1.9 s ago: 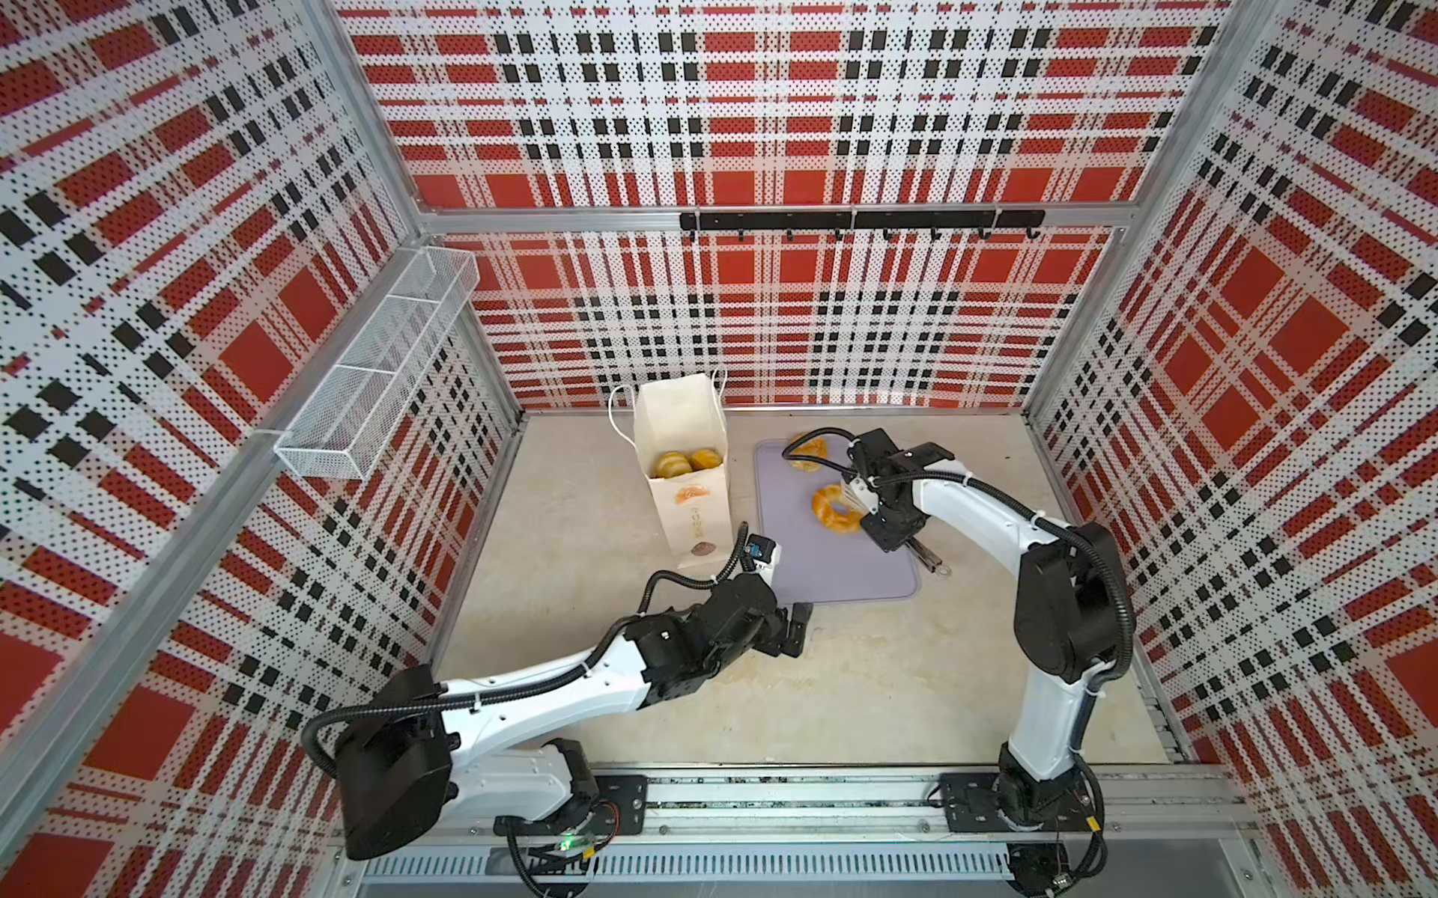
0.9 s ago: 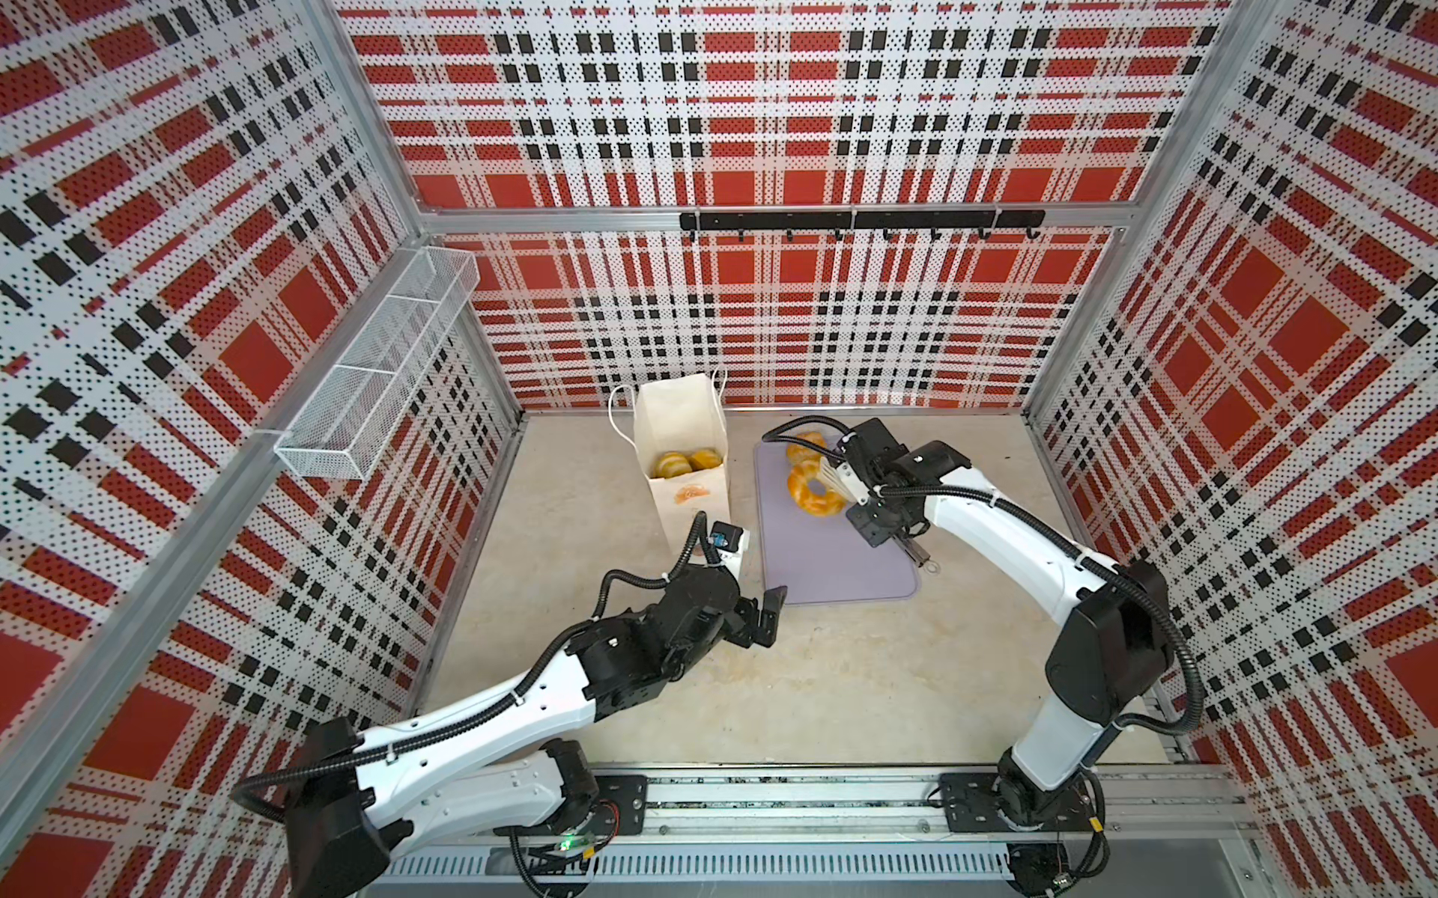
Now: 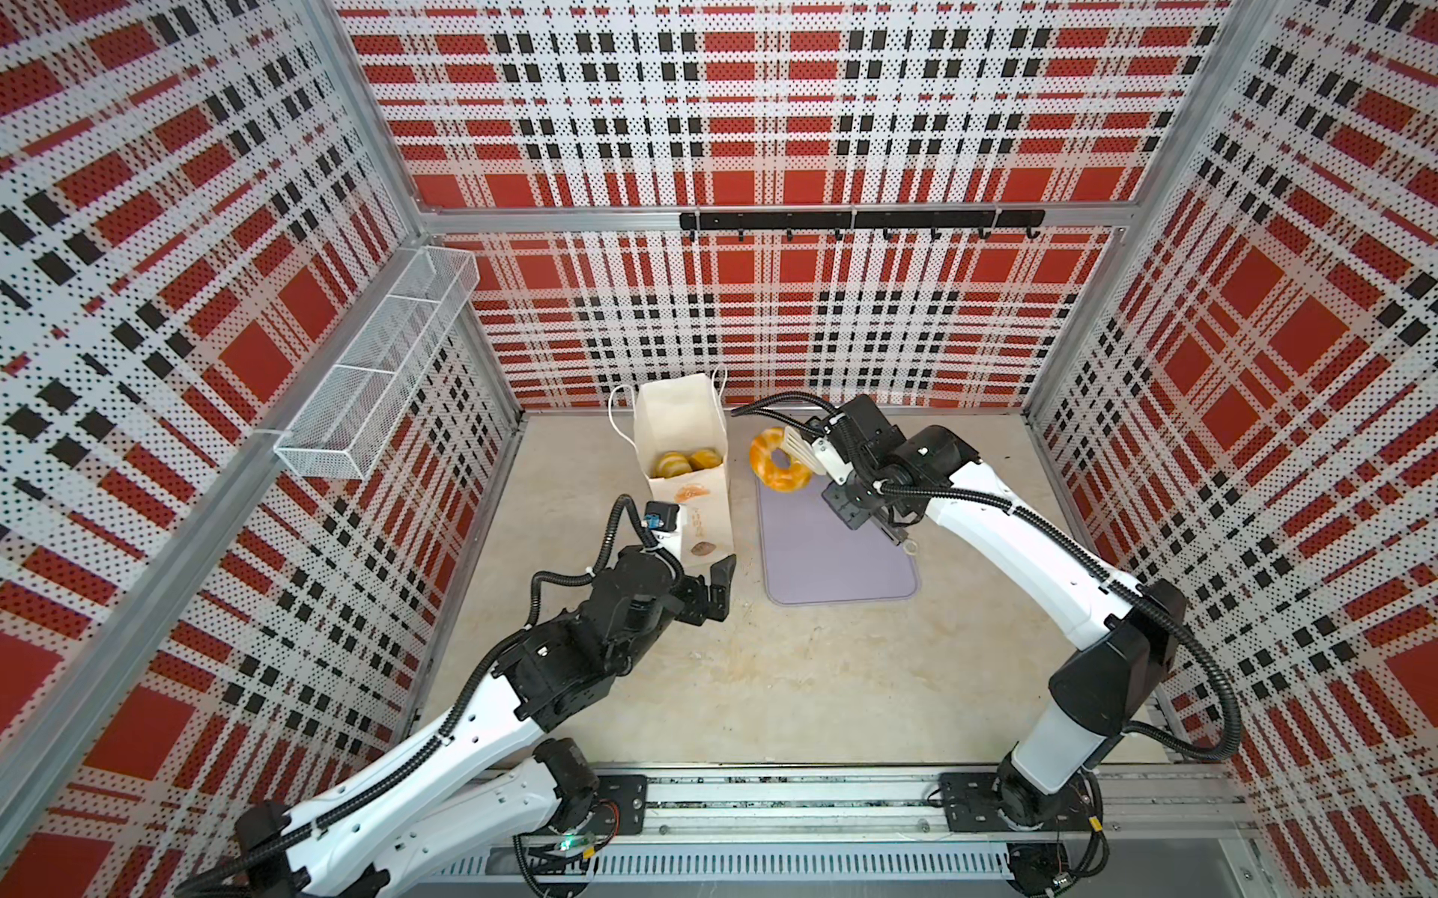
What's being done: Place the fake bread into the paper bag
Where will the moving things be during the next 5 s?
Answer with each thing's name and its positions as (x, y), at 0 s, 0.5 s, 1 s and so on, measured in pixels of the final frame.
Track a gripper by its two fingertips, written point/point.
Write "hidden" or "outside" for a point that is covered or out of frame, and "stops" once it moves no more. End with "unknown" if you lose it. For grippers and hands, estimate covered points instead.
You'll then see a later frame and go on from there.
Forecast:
ring-shaped fake bread: (780, 460) (762, 424) (719, 415) (676, 406) (680, 411) (684, 419) (679, 439) (676, 451) stops
white-tipped metal tongs: (847, 492) (834, 460) (795, 453) (757, 447) (753, 447) (752, 447) (758, 445) (772, 451) (805, 466) (843, 477) (866, 487)
robot's left gripper: (671, 546)/(732, 559) (662, 531)/(723, 543) (633, 524)/(694, 529) (621, 529)/(681, 529) (618, 535)/(678, 534) (625, 542)/(683, 541) (635, 553)/(693, 556) (643, 561)/(703, 566) (662, 562)/(722, 570) (680, 565)/(739, 574) (695, 570)/(753, 580)
robot's right gripper: (843, 498)/(854, 489) (830, 465)/(842, 455) (787, 452)/(799, 439) (750, 440)/(762, 427) (749, 442)/(761, 428) (745, 437)/(761, 417) (745, 445)/(765, 421) (772, 449)/(795, 424) (803, 472)/(826, 448) (848, 487)/(872, 467) (866, 499)/(889, 484)

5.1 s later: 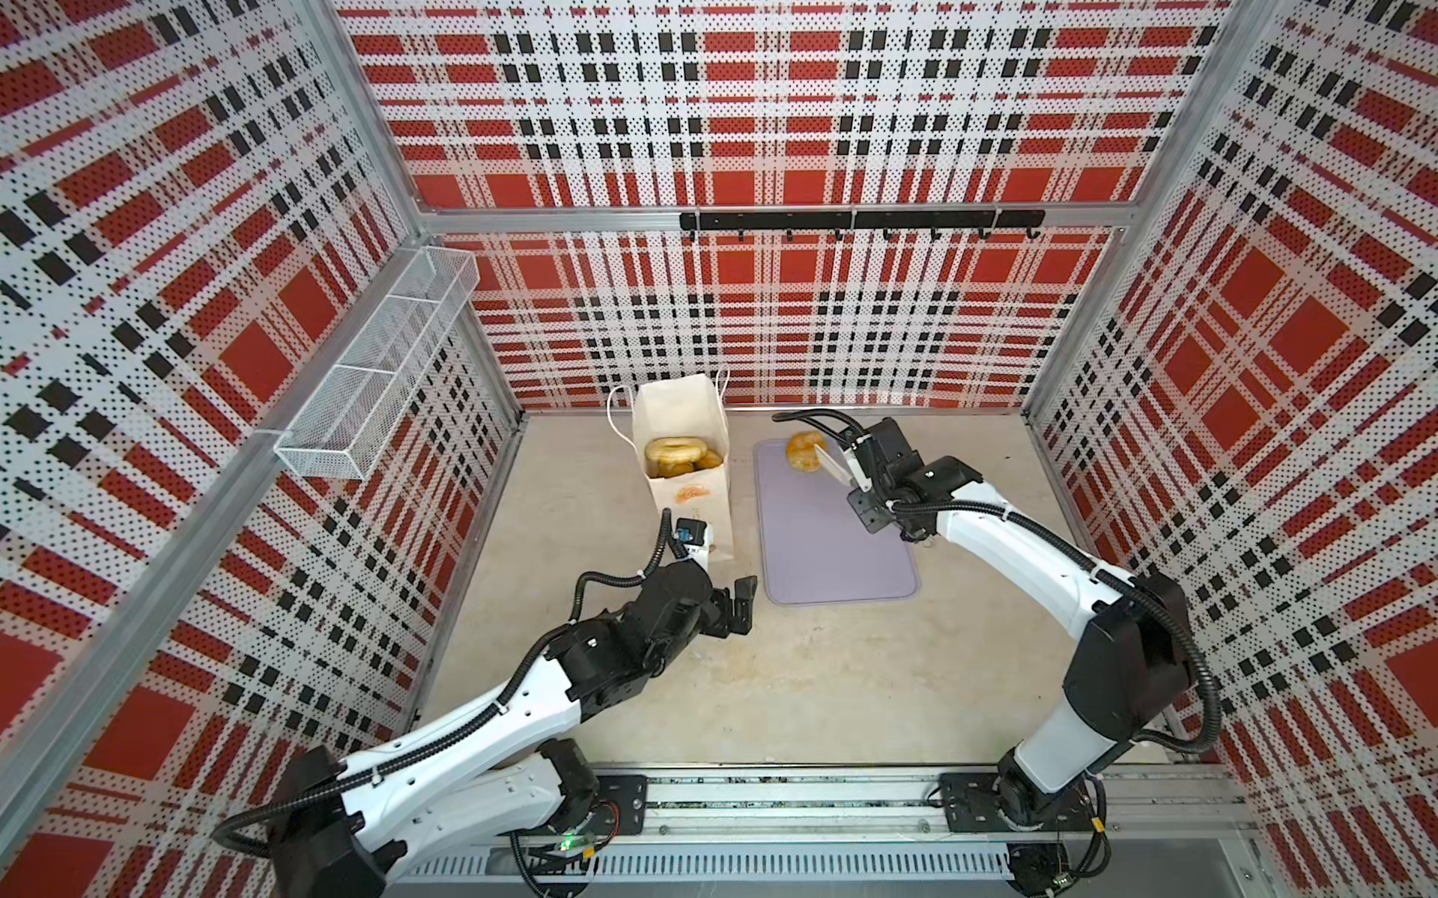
small golden fake bun: (807, 451) (807, 451) (807, 451) (807, 451) (805, 450) (803, 449) (802, 447) (802, 452) (811, 473) (818, 483) (813, 485)
white-tipped metal tongs: (867, 487) (865, 503) (856, 494) (847, 492) (841, 487) (835, 481) (835, 484) (841, 496) (853, 513) (865, 525) (865, 534)
robot's right gripper: (866, 504)/(888, 489) (863, 521)/(884, 509) (851, 511)/(870, 501) (841, 511)/(863, 501) (834, 505)/(856, 495) (830, 499)/(855, 488) (830, 502)/(855, 492) (836, 507)/(850, 501) (850, 529)/(864, 522) (857, 540)/(873, 533) (855, 548)/(871, 541)

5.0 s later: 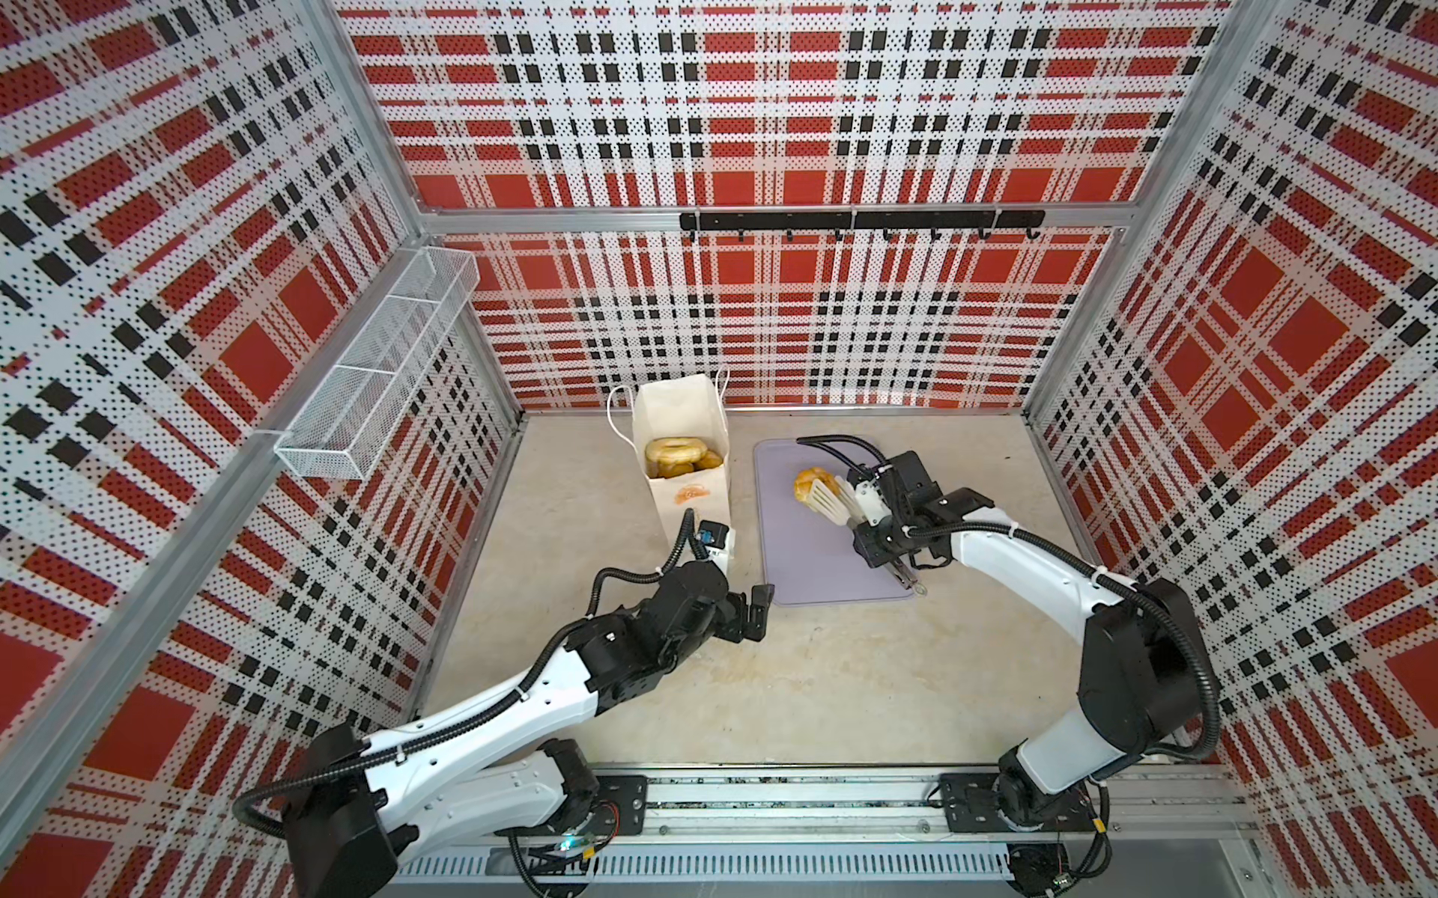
small golden fake bun: (813, 485) (800, 474) (787, 454) (754, 419) (693, 407) (678, 411) (686, 413) (679, 443) (679, 458) stops
white-tipped metal tongs: (865, 534) (856, 530) (851, 517) (828, 489) (771, 469) (748, 462) (746, 460) (746, 460) (756, 460) (787, 458) (896, 478)
robot's left gripper: (715, 575)/(771, 590) (698, 565)/(757, 581) (685, 550)/(746, 568) (660, 533)/(724, 548) (625, 528)/(690, 536) (610, 535)/(674, 538) (629, 550)/(690, 554) (632, 550)/(692, 553) (631, 551)/(691, 553) (628, 552)/(688, 554) (615, 555)/(677, 554)
robot's right gripper: (855, 548)/(871, 541) (847, 544)/(864, 535) (840, 534)/(857, 524) (813, 500)/(831, 487) (756, 485)/(774, 468) (741, 476)/(759, 459) (746, 472)/(766, 454) (743, 477)/(769, 451) (745, 476)/(772, 449) (774, 469)/(803, 442) (887, 484)/(923, 468)

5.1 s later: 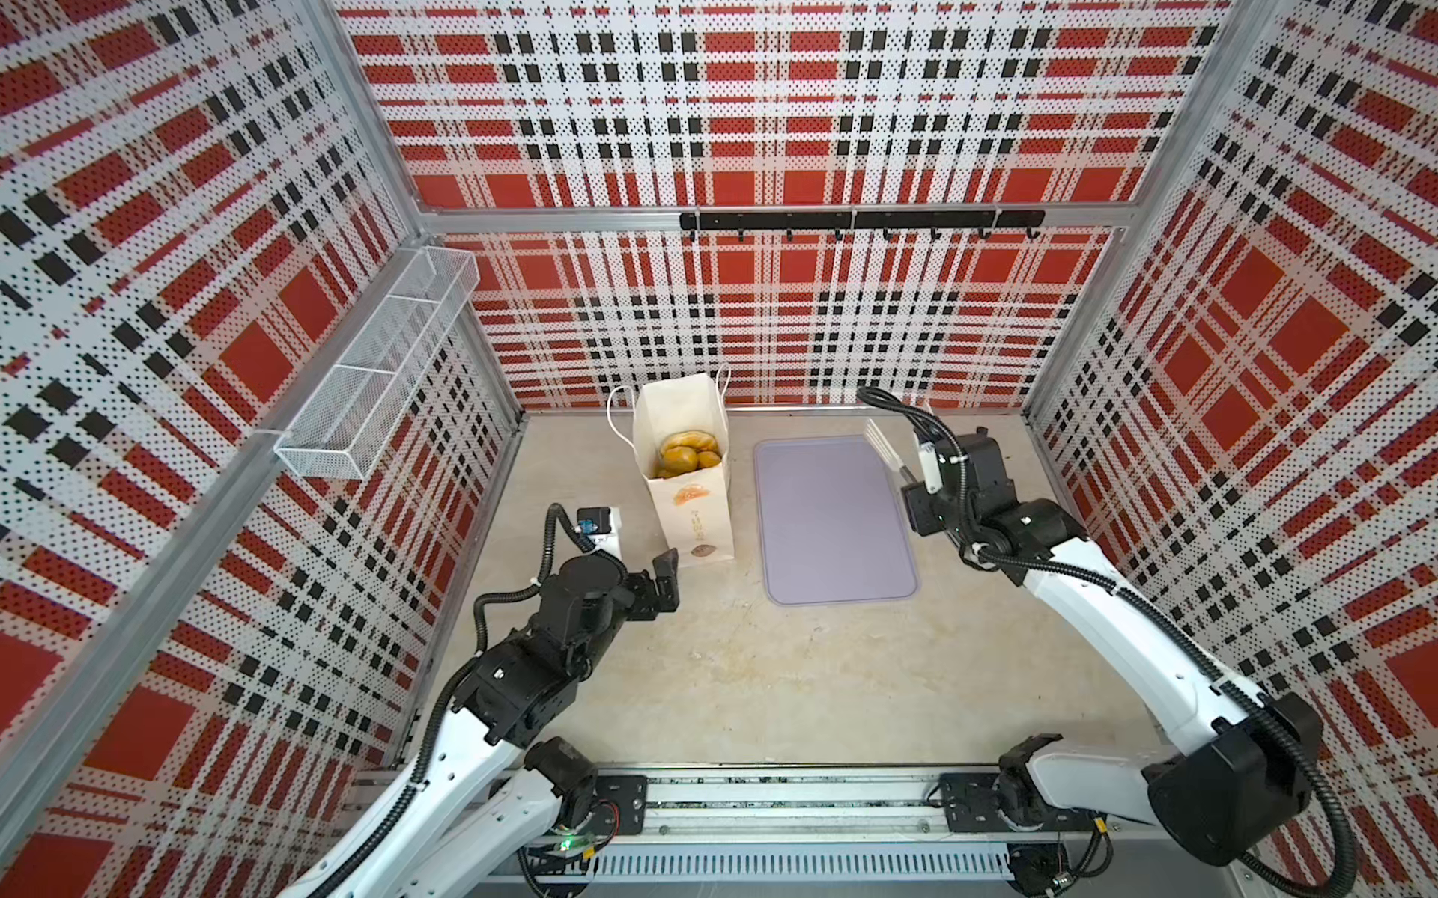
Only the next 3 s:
white-tipped metal tongs: (921, 483) (934, 518) (944, 546) stops
robot's left gripper: (612, 556)/(673, 554) (586, 569)/(648, 558) (581, 573)/(642, 558) (548, 577)/(609, 553) (532, 564)/(590, 544) (566, 541)/(621, 534) (571, 525)/(626, 520)
robot's right gripper: (910, 495)/(946, 483) (943, 548)/(977, 548) (932, 555)/(966, 556) (922, 566)/(974, 566) (935, 551)/(990, 549) (936, 532)/(991, 532) (939, 521)/(994, 522)

